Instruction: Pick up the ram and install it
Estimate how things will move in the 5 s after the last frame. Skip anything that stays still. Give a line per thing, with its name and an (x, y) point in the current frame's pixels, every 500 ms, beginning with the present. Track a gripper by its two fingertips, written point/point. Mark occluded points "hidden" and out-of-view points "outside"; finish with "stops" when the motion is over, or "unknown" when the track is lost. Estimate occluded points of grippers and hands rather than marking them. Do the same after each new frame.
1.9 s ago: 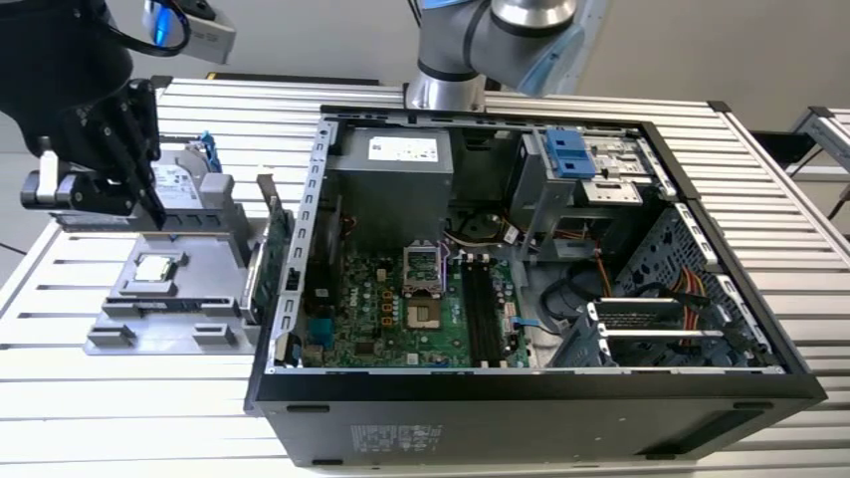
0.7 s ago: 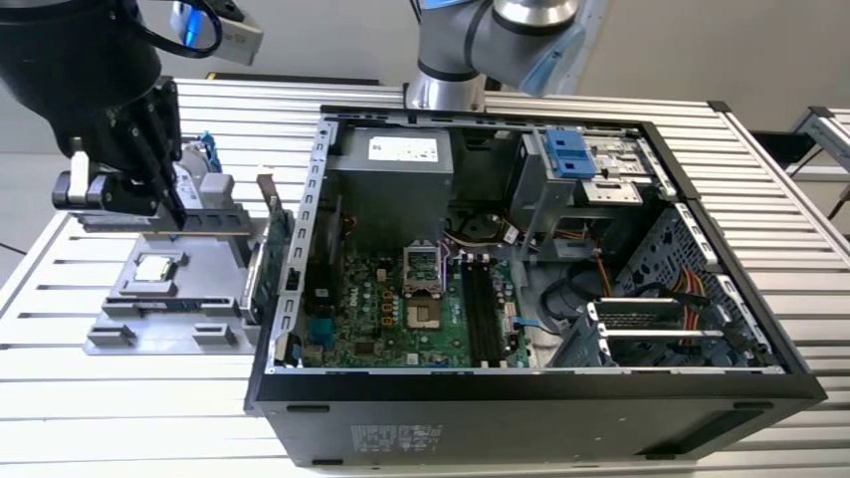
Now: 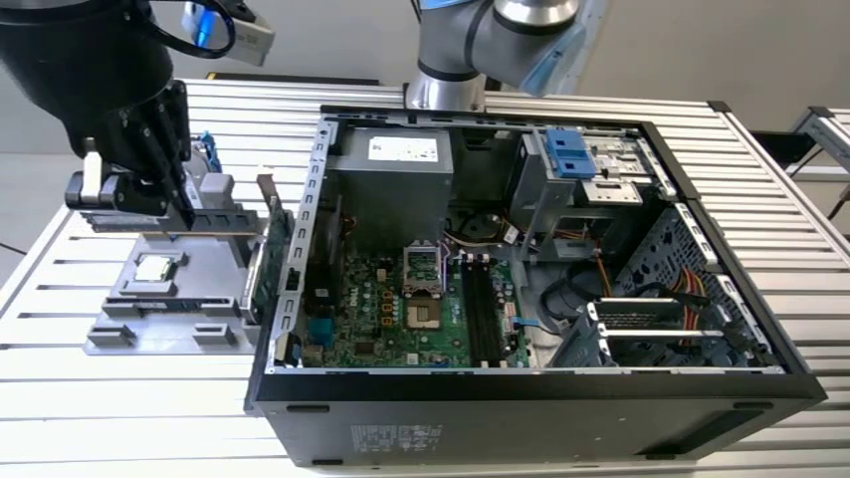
RAM stick: (173, 220) (180, 220) (188, 221) (196, 222) (206, 222) (216, 222) (225, 222) (233, 222) (243, 222) (253, 222) (260, 222)
gripper: (183, 223)/(183, 223) (189, 223)/(189, 223) (197, 223)/(197, 223) (205, 223)/(205, 223) (215, 223)/(215, 223) (227, 223)/(227, 223) (236, 223)/(236, 223) (246, 223)/(246, 223) (255, 224)/(255, 224) (264, 224)/(264, 224) (273, 224)/(273, 224)

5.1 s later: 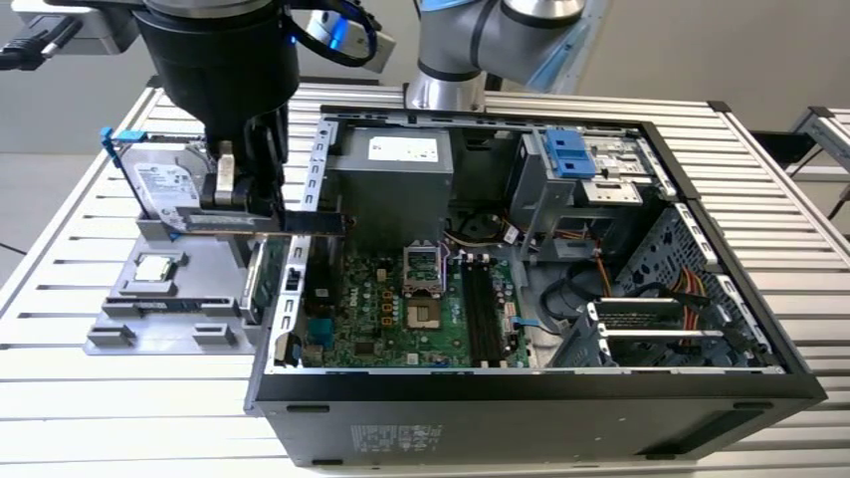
RAM stick: (262, 222) (272, 222) (282, 222) (291, 222) (299, 222) (309, 222) (319, 222) (332, 222) (344, 222) (354, 222) (362, 222)
gripper: (275, 224)/(275, 224) (283, 224)/(283, 224) (292, 224)/(292, 224) (301, 224)/(301, 224) (310, 224)/(310, 224) (320, 224)/(320, 224) (329, 224)/(329, 224) (340, 225)/(340, 225) (352, 225)/(352, 225) (361, 225)/(361, 225) (370, 225)/(370, 225)

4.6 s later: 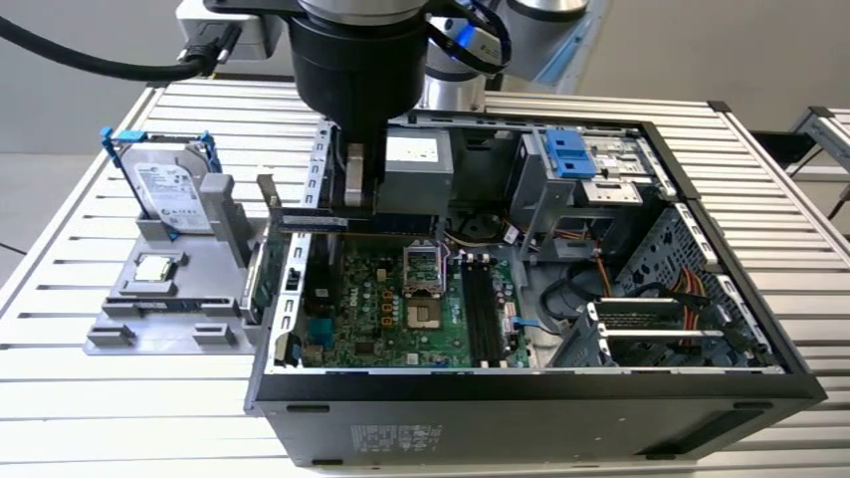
RAM stick: (356, 222) (364, 222) (372, 222) (380, 222) (388, 222) (396, 222) (403, 222) (411, 222) (420, 222) (425, 222) (433, 222)
gripper: (363, 225)/(363, 225) (372, 225)/(372, 225) (380, 225)/(380, 225) (388, 225)/(388, 225) (396, 225)/(396, 225) (404, 225)/(404, 225) (410, 225)/(410, 225) (418, 225)/(418, 225) (427, 225)/(427, 225) (433, 226)/(433, 226) (440, 226)/(440, 226)

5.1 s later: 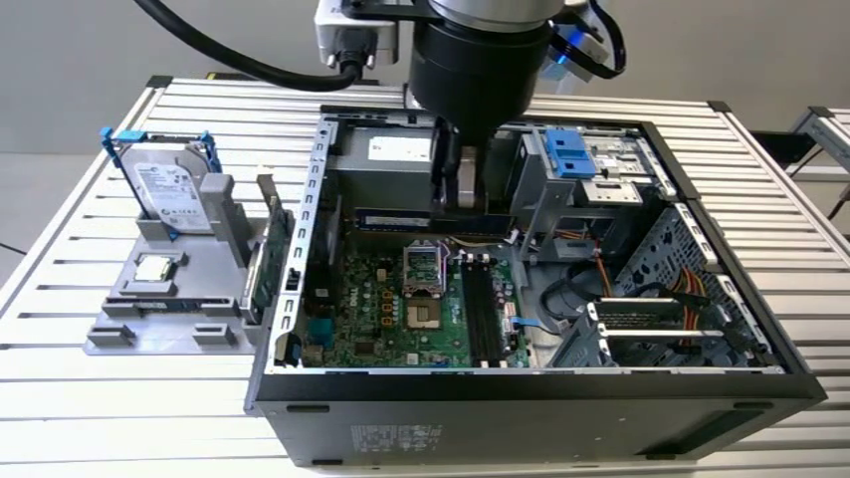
RAM stick: (434, 222) (443, 223) (452, 223) (462, 223) (472, 223) (482, 223) (491, 223) (500, 223) (510, 223) (519, 223) (528, 223)
gripper: (442, 226)/(442, 226) (450, 226)/(450, 226) (459, 226)/(459, 226) (468, 226)/(468, 226) (477, 226)/(477, 226) (486, 226)/(486, 226) (494, 226)/(494, 226) (503, 226)/(503, 226) (512, 226)/(512, 226) (521, 227)/(521, 227) (530, 227)/(530, 227)

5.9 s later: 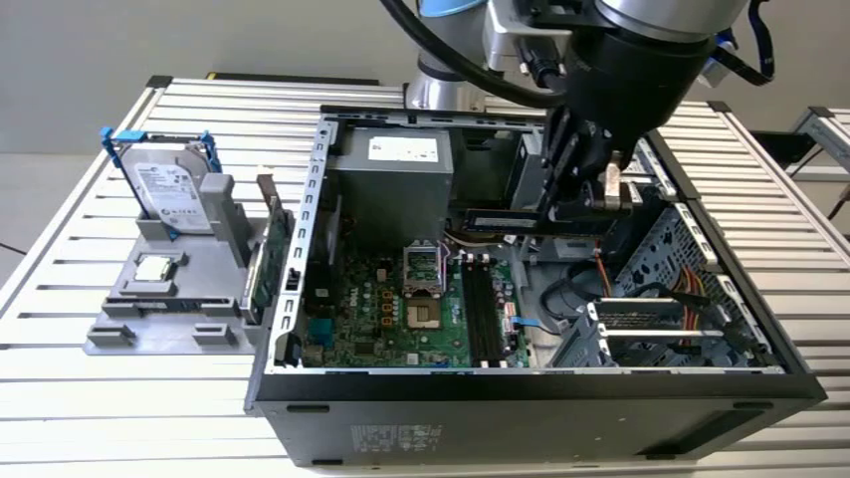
RAM stick: (545, 223) (553, 223) (561, 223) (569, 223) (577, 223) stops
gripper: (546, 227)/(546, 227) (554, 227)/(554, 227) (563, 227)/(563, 227) (570, 227)/(570, 227) (576, 227)/(576, 227) stops

